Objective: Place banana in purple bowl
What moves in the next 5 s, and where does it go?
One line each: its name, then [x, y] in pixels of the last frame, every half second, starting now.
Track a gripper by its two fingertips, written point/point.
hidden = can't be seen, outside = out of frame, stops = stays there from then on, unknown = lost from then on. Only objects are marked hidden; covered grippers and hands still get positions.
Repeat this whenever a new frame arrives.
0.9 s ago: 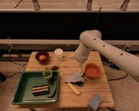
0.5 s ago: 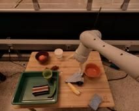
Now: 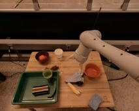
robot's right gripper: [81, 74]/[68, 63] [81, 74]/[68, 63] [81, 74]/[68, 63] [81, 74]/[68, 63] [79, 77]/[64, 70] [81, 83]/[66, 79] [81, 87]/[66, 84] [83, 89]/[69, 87] [83, 90]/[68, 89] [80, 91]/[69, 90] [75, 90]/[73, 90]

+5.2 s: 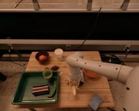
yellow banana: [74, 88] [70, 76] [66, 70] [66, 70] [62, 66] [58, 60] [52, 55] [46, 54] [42, 55] [40, 54] [40, 54]
robot's right gripper: [74, 88]/[73, 88] [70, 77]/[69, 77] [66, 71]/[65, 71] [66, 71]/[65, 71] [63, 67]/[62, 67] [58, 61]/[57, 61] [52, 55]/[51, 54] [46, 54]/[45, 54] [44, 54]/[40, 54] [46, 54]/[34, 52] [47, 54]/[34, 51]

